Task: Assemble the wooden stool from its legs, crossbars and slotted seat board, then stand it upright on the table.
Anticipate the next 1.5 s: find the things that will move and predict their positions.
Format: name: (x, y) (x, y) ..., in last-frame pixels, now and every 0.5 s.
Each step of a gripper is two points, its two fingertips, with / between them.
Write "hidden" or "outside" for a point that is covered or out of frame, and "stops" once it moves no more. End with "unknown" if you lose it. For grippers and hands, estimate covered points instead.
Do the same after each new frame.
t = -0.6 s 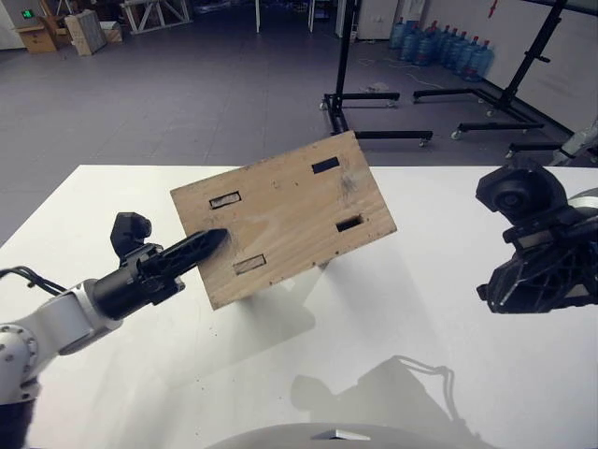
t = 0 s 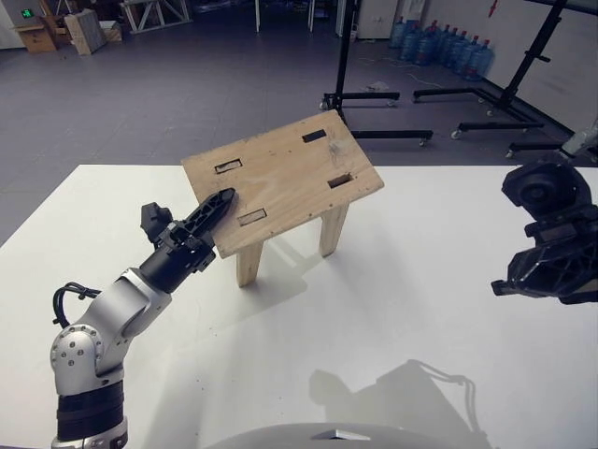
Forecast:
wooden stool: (282, 195) (270, 186) (265, 182) (265, 179)
left gripper: (234, 190)/(230, 205) (232, 194)/(226, 199) (243, 216)/(218, 210) (242, 179)/(200, 172)
right gripper: (509, 279)/(493, 287) (456, 219)/(457, 234) (368, 181)/(372, 190) (371, 168)/(391, 166)

